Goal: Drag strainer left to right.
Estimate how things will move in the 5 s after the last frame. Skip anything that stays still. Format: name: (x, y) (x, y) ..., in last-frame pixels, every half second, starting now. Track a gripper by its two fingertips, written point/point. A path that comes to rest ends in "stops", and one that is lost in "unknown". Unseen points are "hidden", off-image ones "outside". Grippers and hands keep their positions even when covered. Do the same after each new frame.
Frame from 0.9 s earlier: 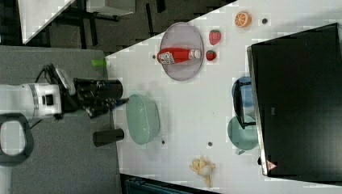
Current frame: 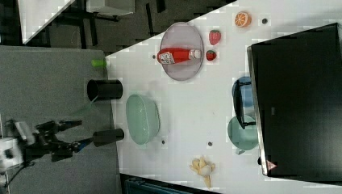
green oval strainer: (143, 119) (143, 119) (144, 120) (145, 121) (149, 122) (154, 120) (163, 118) (173, 115) (185, 113) (197, 113) (201, 113)
black robot gripper: (82, 123)/(94, 139) (114, 126)/(121, 144) (131, 123)/(136, 142) (142, 117)/(147, 138) (151, 114)/(156, 136) (158, 113)/(161, 135) (167, 109)/(171, 133) (179, 105)/(183, 129) (194, 102)/(196, 128) (211, 103)/(213, 131) (216, 100)/(218, 126)

